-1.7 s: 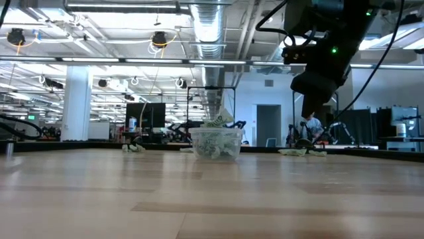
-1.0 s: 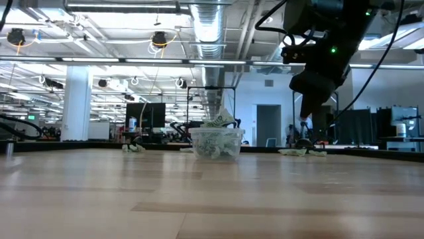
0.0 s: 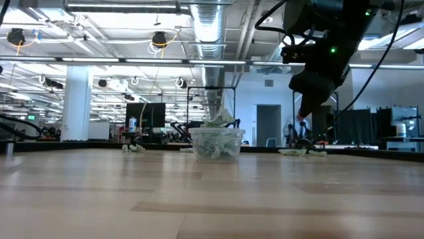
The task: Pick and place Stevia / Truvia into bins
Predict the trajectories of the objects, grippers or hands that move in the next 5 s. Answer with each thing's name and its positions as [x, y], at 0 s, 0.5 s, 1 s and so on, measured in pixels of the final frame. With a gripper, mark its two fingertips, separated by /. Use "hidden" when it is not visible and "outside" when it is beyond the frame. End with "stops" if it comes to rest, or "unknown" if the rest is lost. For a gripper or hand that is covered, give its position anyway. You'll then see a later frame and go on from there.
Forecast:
green and white sweetener packet: [219, 119] [219, 119] [219, 119] [219, 129] [219, 133] stops
green and white sweetener packet: hidden [52, 99] [168, 78] [211, 109] [214, 123] [214, 121] [213, 123] [213, 126] stops
robot's left gripper: outside [3, 121]/[2, 120] [192, 67]/[192, 66] [221, 110]/[221, 110] [221, 122]/[221, 122] [220, 118]/[222, 115] [202, 114]/[206, 109] [150, 80]/[150, 72] outside outside outside

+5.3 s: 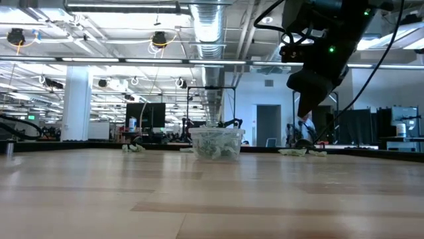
green and white sweetener packet: hidden hidden hidden hidden hidden [194, 78] [214, 92] [214, 116] [214, 125] stops
robot's left gripper: outside outside outside outside [38, 90]/[38, 90] [198, 80]/[198, 79] [218, 107]/[218, 107] [212, 116]/[214, 115] [171, 108]/[173, 105] [68, 91]/[64, 91] outside

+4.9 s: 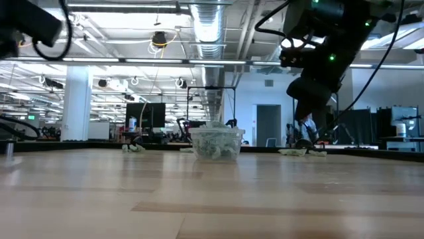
green and white sweetener packet: hidden hidden hidden hidden hidden hidden hidden [107, 54] [182, 79] [217, 122] [214, 123]
robot's left gripper: outside outside outside outside outside outside outside [117, 56]/[117, 56] [214, 74]/[214, 74] [225, 123]/[225, 123] [224, 126]/[225, 124]
robot's right gripper: [296, 119]/[300, 114] [275, 118]/[278, 114] [279, 112]/[285, 115] [278, 124]/[284, 126] [278, 134]/[285, 136] [287, 138]/[295, 139] [288, 138]/[295, 139] [291, 139]/[298, 139] stops

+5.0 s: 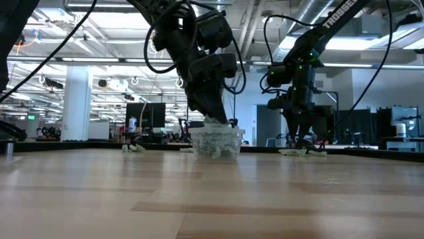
green and white sweetener packet: [295, 153] [295, 153] [297, 152] [297, 152] [296, 151] [278, 128] [253, 113] [233, 108] [232, 122] stops
robot's left gripper: [224, 126]/[225, 124] [211, 101]/[213, 93] [187, 85]/[188, 79] [179, 61]/[181, 58] [159, 68]/[161, 65] [149, 72]/[150, 66] [146, 74]/[149, 70] stops
robot's right gripper: [293, 139]/[300, 140] [294, 142]/[301, 142] [295, 155]/[301, 154] [295, 157]/[300, 157] [295, 156]/[296, 156] [275, 135]/[275, 135] [232, 93]/[232, 93] [227, 104]/[227, 104] [231, 102]/[234, 103] [274, 121]/[281, 122] [283, 132]/[291, 134]

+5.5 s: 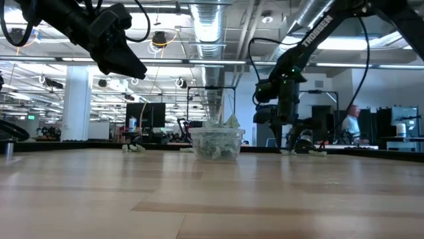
green and white sweetener packet: [288, 152] [289, 152] [283, 147] [263, 126] [229, 104] [222, 110] [222, 119] [220, 120] [223, 123] stops
robot's left gripper: [145, 77]/[146, 71] [145, 77]/[146, 72] [145, 77]/[146, 71] [144, 78]/[145, 73] [144, 78]/[145, 73] [144, 79]/[145, 74] [143, 84]/[145, 79] [145, 82]/[147, 78] [144, 83]/[146, 79] [144, 84]/[145, 80] [142, 86]/[143, 83]
robot's right gripper: [280, 151]/[289, 152] [282, 154]/[290, 154] [284, 153]/[285, 153] [263, 128]/[263, 128] [234, 107]/[234, 107] [226, 113]/[226, 113] [226, 113]/[227, 115] [216, 119]/[219, 120] [219, 120]/[222, 121] [256, 117]/[260, 116] [295, 132]/[300, 130]

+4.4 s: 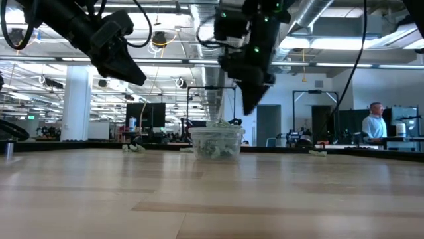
robot's right gripper: [245, 115]/[248, 114] [289, 129]/[293, 127] [309, 138]/[315, 137] [315, 141]/[322, 140] [318, 148]/[325, 147] [327, 148]/[335, 147] [323, 155]/[331, 155] [324, 157]/[331, 156] [318, 153]/[326, 153] [317, 155]/[325, 155] [318, 157]/[321, 157]

